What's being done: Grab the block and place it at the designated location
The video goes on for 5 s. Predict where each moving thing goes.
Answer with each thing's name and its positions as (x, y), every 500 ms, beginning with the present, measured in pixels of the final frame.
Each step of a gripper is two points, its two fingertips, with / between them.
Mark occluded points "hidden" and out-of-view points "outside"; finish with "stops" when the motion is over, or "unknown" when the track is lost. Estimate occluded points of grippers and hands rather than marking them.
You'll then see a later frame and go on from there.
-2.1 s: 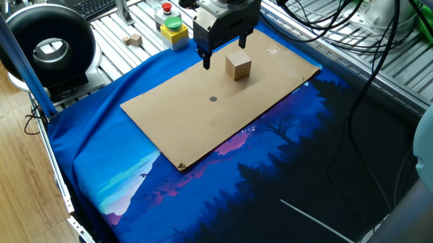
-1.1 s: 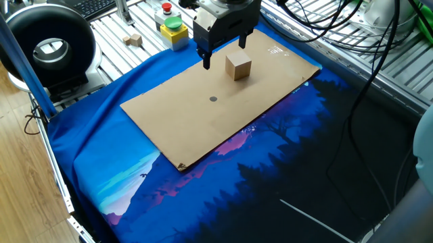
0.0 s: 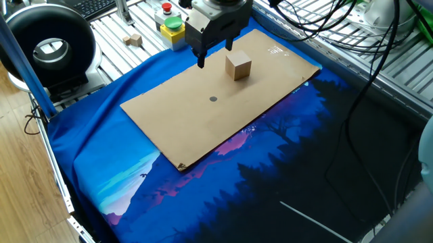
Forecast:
gripper: (215, 58)/(217, 57) (220, 53)/(221, 52) (228, 44)/(230, 43) (225, 49)/(246, 31) (236, 52)/(256, 34) (240, 56)/(262, 41) (241, 53)/(266, 40) (243, 50)/(268, 35) (242, 50)/(267, 35) (231, 48)/(260, 32) (226, 45)/(256, 29)

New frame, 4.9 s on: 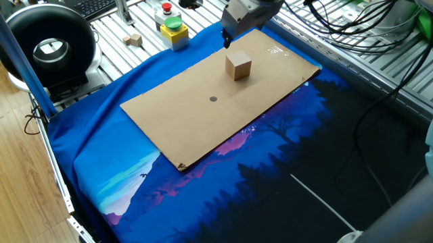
gripper: (227, 45)/(257, 29) (228, 47)/(255, 30) (234, 40)/(257, 21) (233, 39)/(256, 19) (231, 43)/(253, 23) (234, 49)/(256, 29) (239, 48)/(258, 32) (238, 50)/(256, 33) (229, 53)/(251, 35) (220, 52)/(245, 37) (220, 52)/(243, 42)

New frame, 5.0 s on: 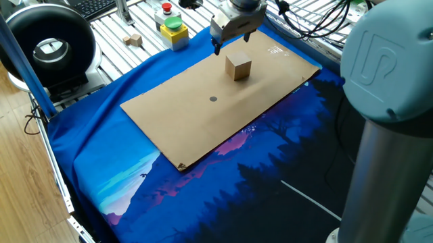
gripper: (219, 52)/(242, 42) (221, 55)/(247, 43) (221, 59)/(247, 46) (223, 62)/(244, 51) (222, 64)/(243, 53) (221, 66)/(242, 55) (225, 65)/(237, 58) (228, 65)/(238, 59) (229, 69)/(239, 63) (233, 70)/(236, 68) (235, 68)/(237, 67)

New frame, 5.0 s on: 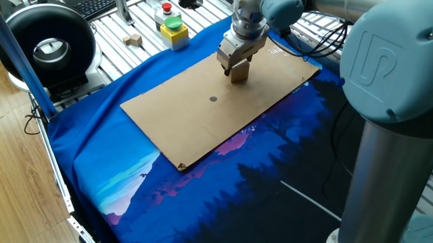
large wooden block: (237, 68) (237, 68) (237, 68) (236, 69) (236, 69) (235, 70) (235, 72) (234, 73) (234, 74) (233, 74) (229, 76)
gripper: (236, 67)/(237, 66) (237, 66)/(238, 65) (233, 68)/(235, 67) (224, 74)/(239, 65) (217, 76)/(238, 63) (221, 75)/(235, 66) (220, 76)/(234, 67) (227, 73)/(229, 72) (228, 74)/(229, 73) (227, 74)/(228, 73) (223, 76)/(225, 75)

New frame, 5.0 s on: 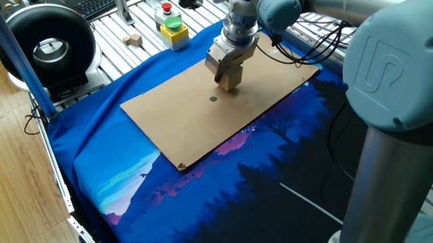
large wooden block: (229, 76) (223, 81) (220, 84) (217, 87) (215, 88) (213, 89) stops
gripper: (223, 76)/(224, 75) (218, 81)/(219, 80) (214, 84)/(215, 83) (211, 86)/(213, 85) (209, 88)/(213, 86) (203, 90)/(214, 85) (202, 90)/(213, 85) (193, 93)/(219, 81) (193, 93)/(219, 79) (196, 88)/(217, 77) (200, 84)/(221, 72)

